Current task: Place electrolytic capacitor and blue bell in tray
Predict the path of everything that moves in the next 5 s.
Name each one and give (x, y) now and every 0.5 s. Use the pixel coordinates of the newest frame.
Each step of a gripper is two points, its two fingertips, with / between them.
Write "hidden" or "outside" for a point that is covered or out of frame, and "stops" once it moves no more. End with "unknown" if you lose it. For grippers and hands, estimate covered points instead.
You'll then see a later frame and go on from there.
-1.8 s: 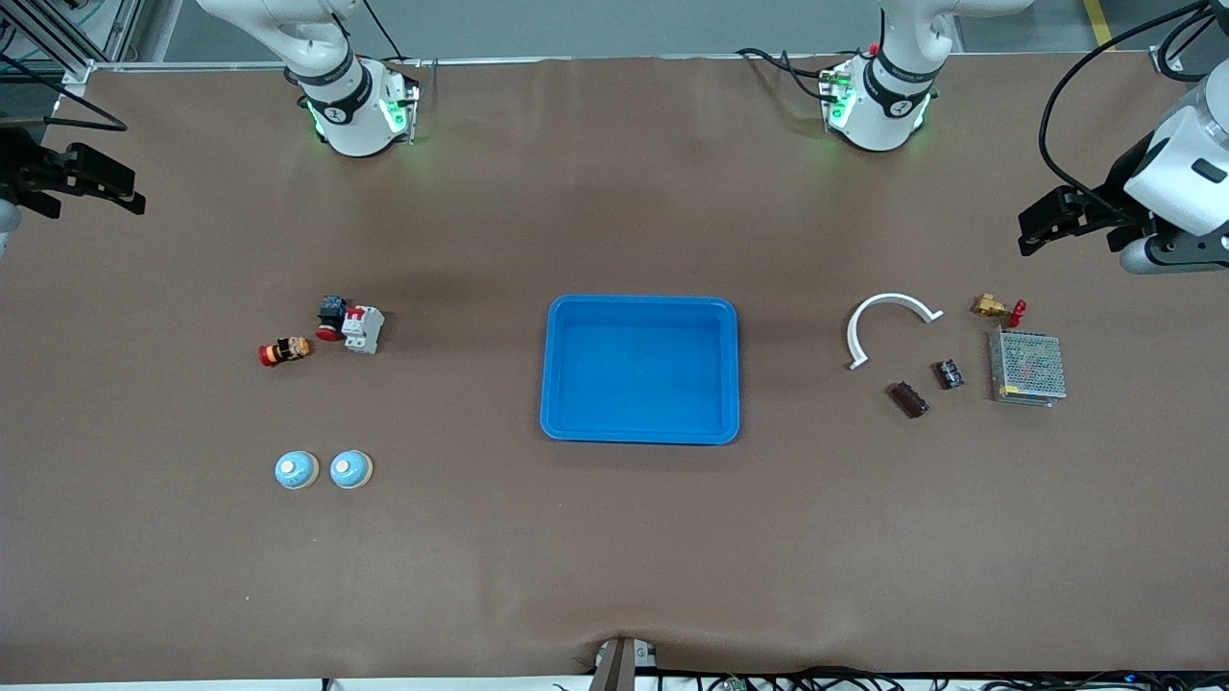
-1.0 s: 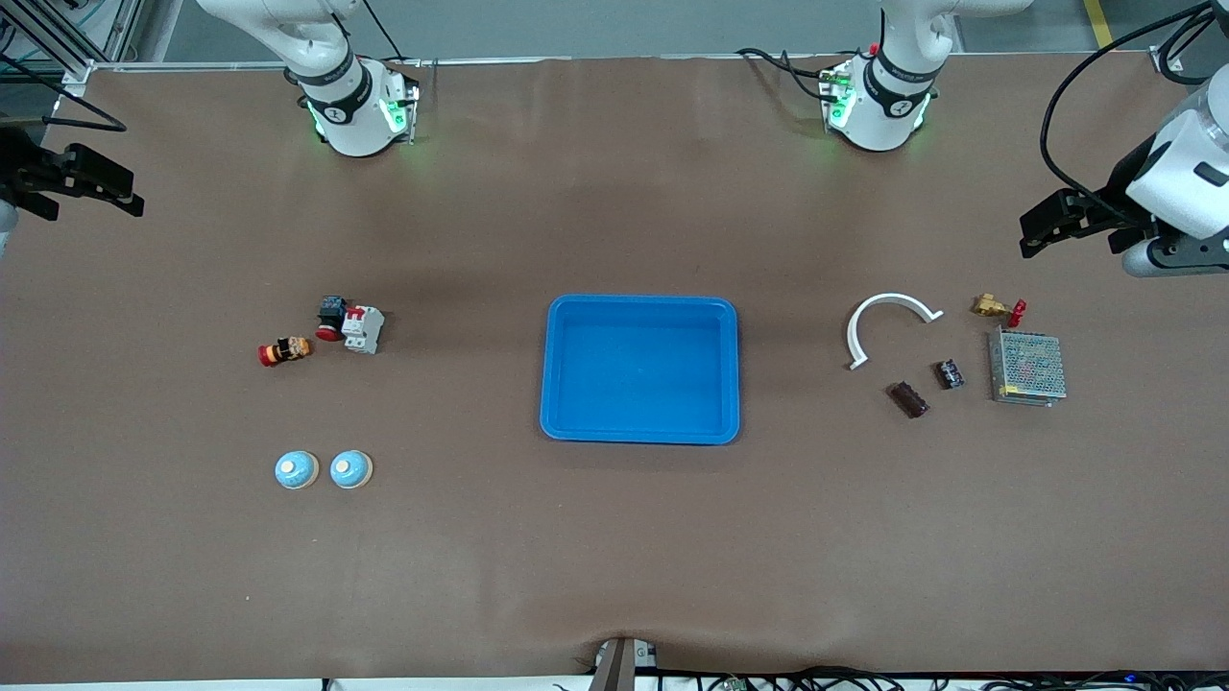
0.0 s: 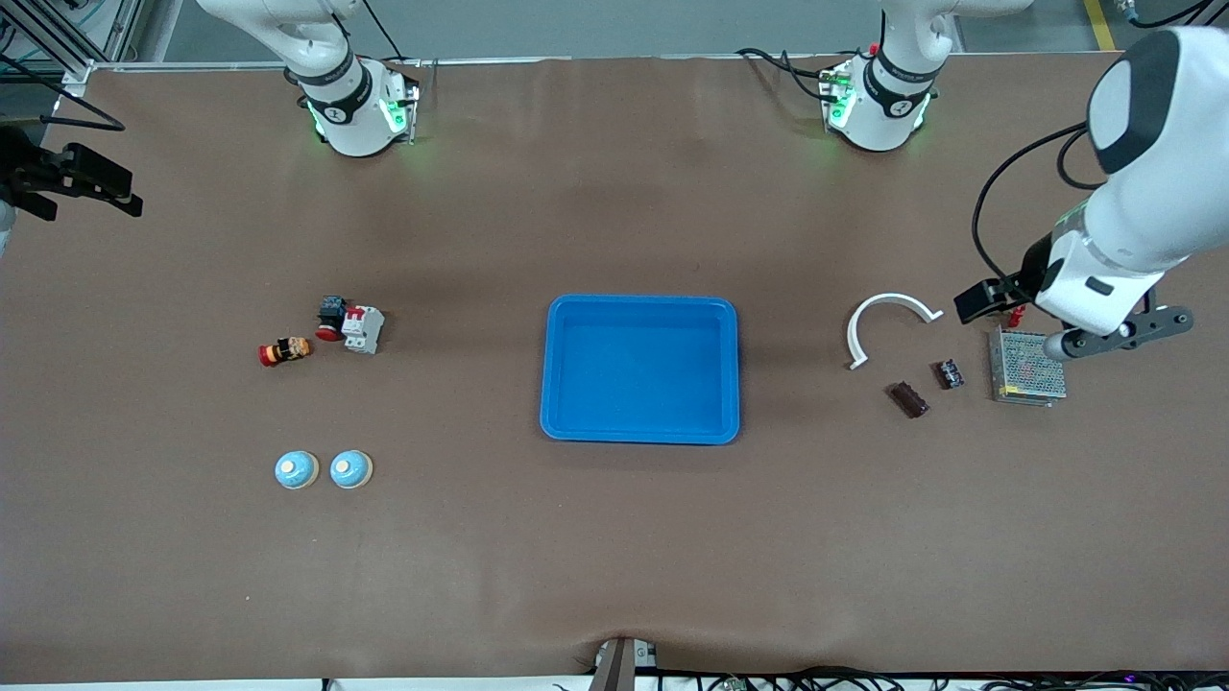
dark brown cylindrical capacitor: (908, 399) (908, 399) (908, 399) (908, 399) (910, 399) (912, 398) (914, 399) (902, 405) (868, 405) (796, 388) (733, 362)
robot's left gripper: (965, 316)/(1032, 300) (947, 361)/(1004, 344) (914, 396)/(955, 380) (908, 397)/(941, 383) (908, 401)/(935, 387) (907, 405)/(927, 392) (907, 405)/(920, 396) (901, 415)/(915, 406) (865, 413)/(881, 406) (796, 394)/(813, 386) (736, 367)/(751, 357)
robot's right gripper: (60, 214)/(140, 210) (63, 217)/(142, 213) (89, 255)/(165, 250) (139, 352)/(209, 342) (180, 395)/(243, 378) (210, 431)/(263, 398) (234, 459)/(276, 418) (246, 477)/(285, 433) (260, 486)/(294, 439) (268, 487)/(301, 441) (276, 486)/(308, 441)

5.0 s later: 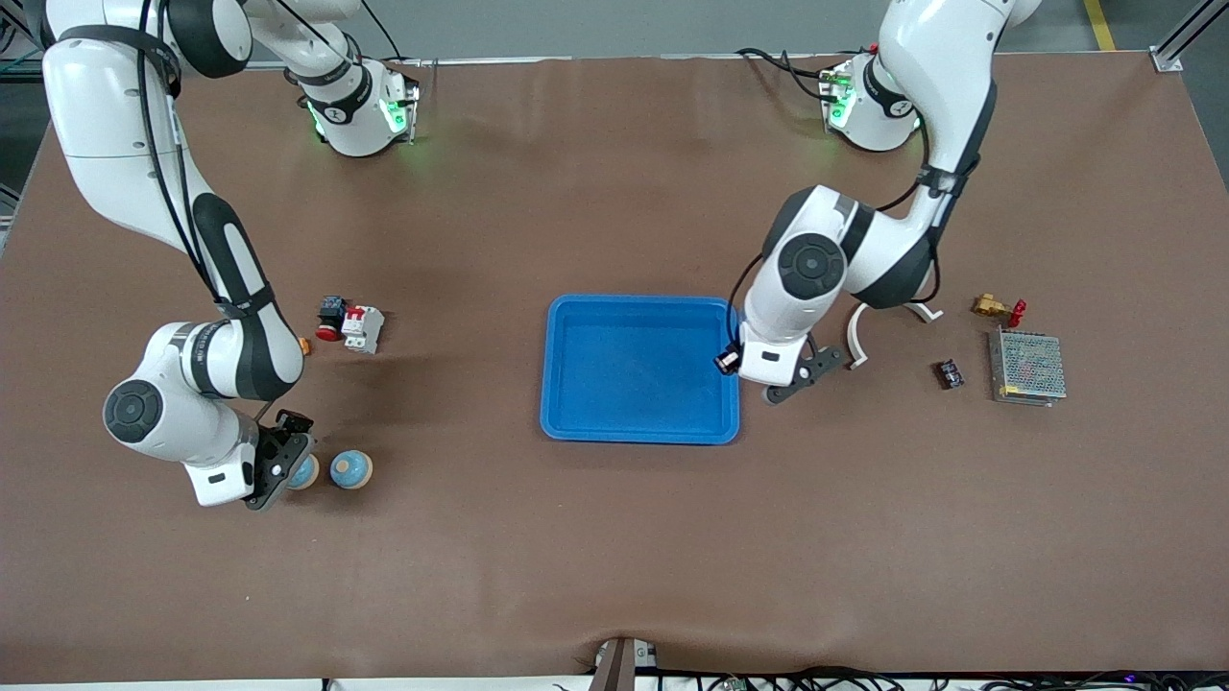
dark brown cylindrical capacitor: (730, 361) (695, 353) (687, 353) (686, 356) (690, 354) stops
light blue bell: (296, 468) (296, 468) (296, 468) (299, 467) (302, 467) (301, 468) (308, 463) (366, 438) (430, 412) (506, 392) (554, 373)
robot's left gripper: (733, 365)/(749, 355) (703, 351)/(717, 339) (696, 348)/(709, 336) (692, 351)/(707, 339) (679, 368)/(716, 336) (724, 381)/(766, 347) (818, 391)/(868, 362) (919, 395)/(970, 372) (945, 389)/(990, 371) stops
robot's right gripper: (277, 486)/(309, 441) (280, 487)/(311, 442) (282, 486)/(313, 442) (284, 486)/(314, 444) (291, 482)/(313, 451) (292, 485)/(315, 453) (295, 478)/(320, 447) (349, 453)/(381, 428) (411, 418)/(449, 404) (489, 393)/(529, 388) (539, 370)/(578, 369)

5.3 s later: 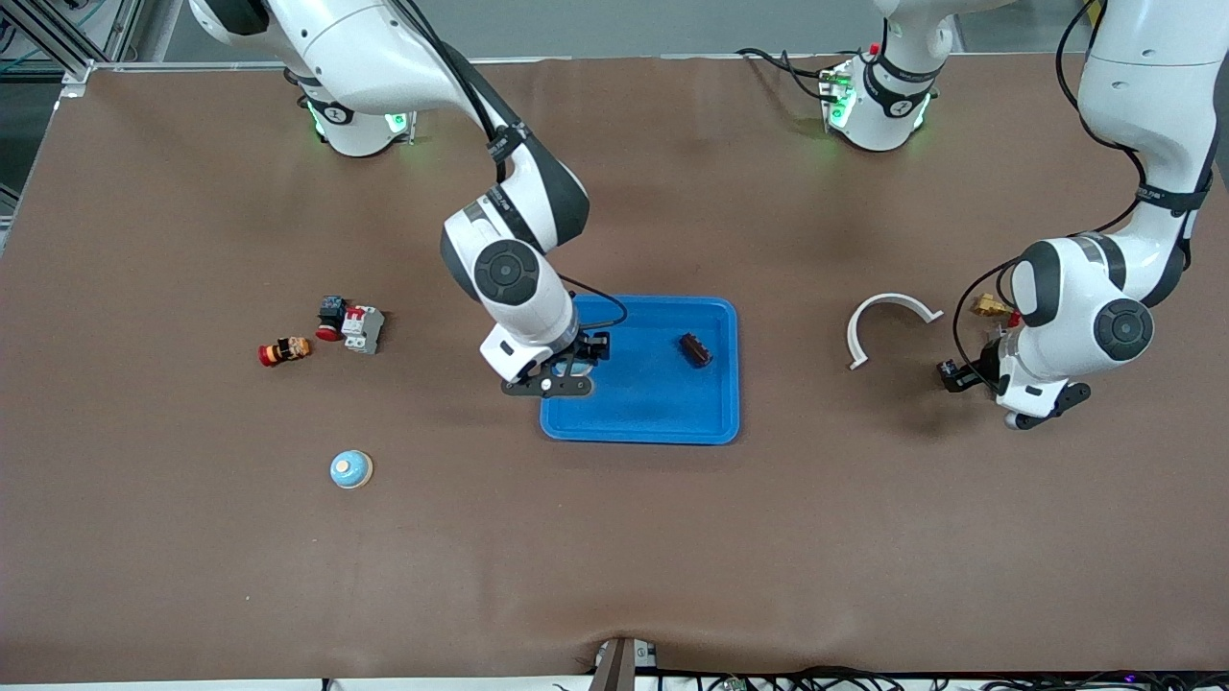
small black capacitor: (949, 374) (949, 374) (943, 379) (936, 383) (897, 383) (838, 379) (774, 378) (741, 383) (718, 390) (695, 397) (693, 404)
robot's left gripper: (948, 381)/(975, 367) (946, 377)/(961, 370) (936, 381)/(951, 373) (928, 392)/(943, 384) (897, 389)/(912, 379) (834, 383)/(849, 371) (767, 381)/(781, 368) (724, 381)/(737, 367) (699, 384)/(710, 370) (689, 397)/(699, 383) (689, 407)/(701, 390)
robot's right gripper: (557, 358)/(594, 358) (573, 345)/(610, 345) (575, 342)/(610, 341) (576, 342)/(611, 341) (578, 343)/(613, 342) (579, 344)/(614, 343) (580, 346)/(614, 344) (573, 345)/(621, 343) (561, 346)/(611, 344) (501, 357)/(554, 349) (437, 384)/(491, 367)

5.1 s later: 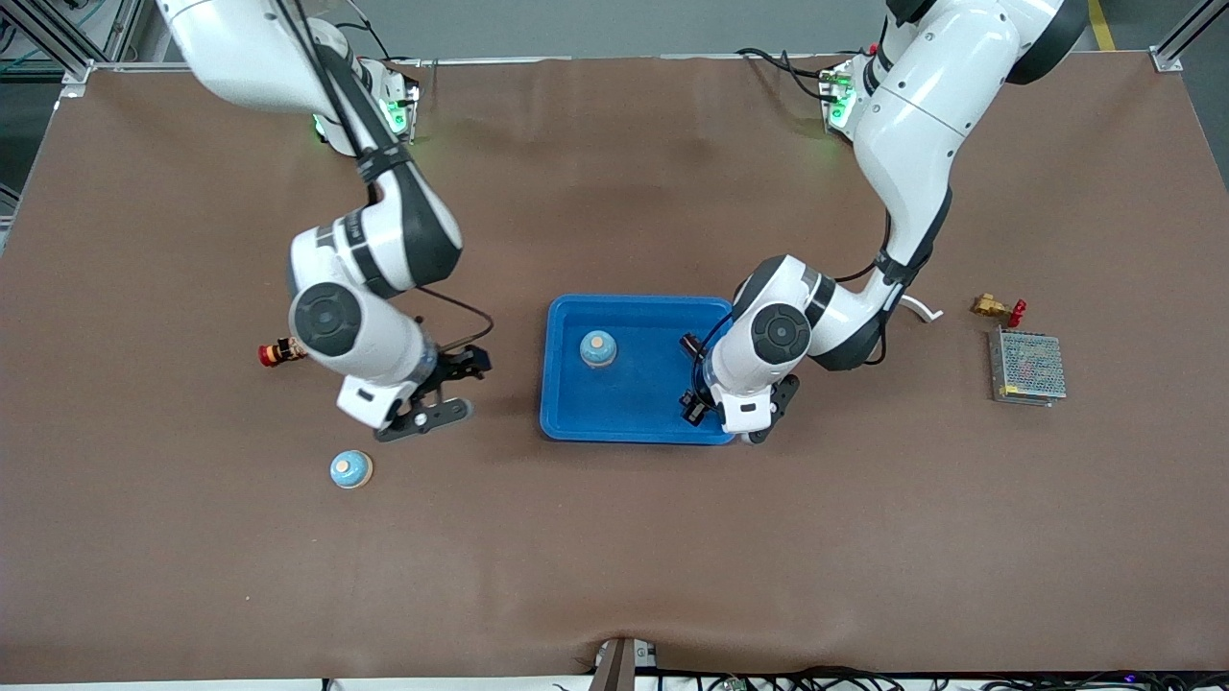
robot's left gripper: (689, 411)/(704, 389) (696, 431)/(725, 388) (734, 447)/(770, 405) (777, 450)/(820, 413) (807, 442)/(853, 406) (860, 439)/(913, 409) (912, 420)/(973, 394) (949, 385)/(1017, 365) (987, 338)/(1063, 327) (1035, 283)/(1113, 274) (1050, 262)/(1130, 252)
robot's right gripper: (420, 392)/(474, 374) (355, 417)/(410, 396) (325, 447)/(379, 422) (326, 467)/(376, 439) (318, 476)/(364, 443) (316, 485)/(361, 449) (325, 485)/(367, 449) (327, 486)/(368, 450) (324, 485)/(366, 450) (327, 484)/(365, 452) (333, 482)/(362, 458)

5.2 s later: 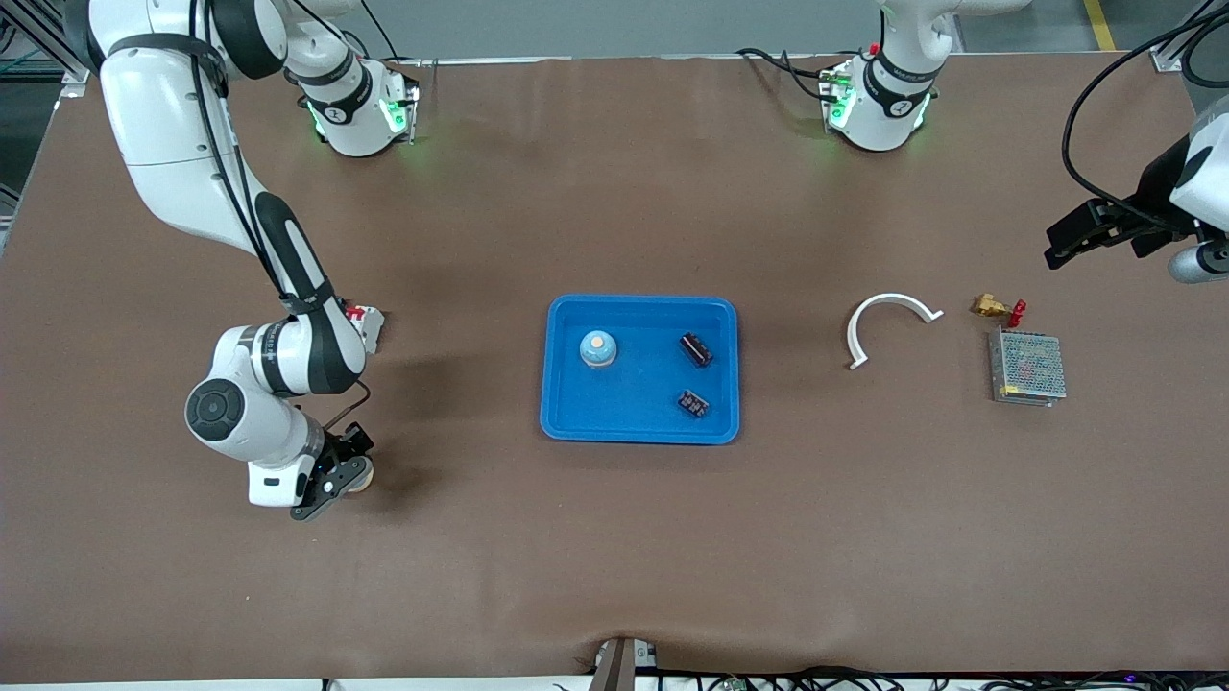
light blue bell: (351, 472) (355, 474) (384, 463) (436, 444) (504, 416) (558, 397) (574, 395) (580, 394) stops
robot's left gripper: (1051, 262)/(1130, 251) (1047, 241)/(1126, 231) (1035, 231)/(1114, 222) (1025, 229)/(1105, 222) stops
robot's right gripper: (335, 482)/(364, 458) (334, 485)/(363, 460) (364, 474)/(395, 452) (414, 448)/(449, 435) (487, 407)/(525, 405) (543, 385)/(580, 387) (558, 390)/(594, 393) (564, 394)/(598, 396) (574, 387)/(608, 389) stops

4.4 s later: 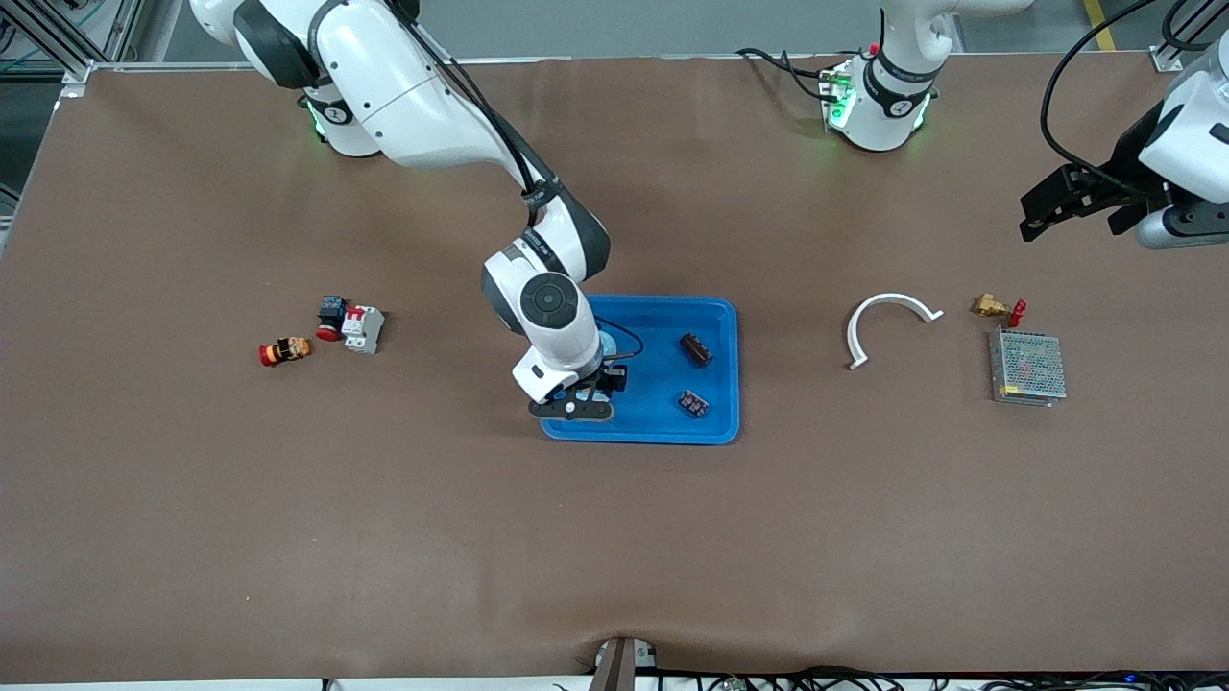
robot's right gripper: (574, 389)/(607, 391) (570, 388)/(611, 390) (564, 390)/(614, 392) (536, 344)/(593, 347) (458, 269)/(524, 268) (356, 223)/(426, 217) (239, 231)/(310, 220) (145, 241)/(217, 235) (114, 240)/(186, 238) (95, 231)/(169, 230) (93, 230)/(168, 229)

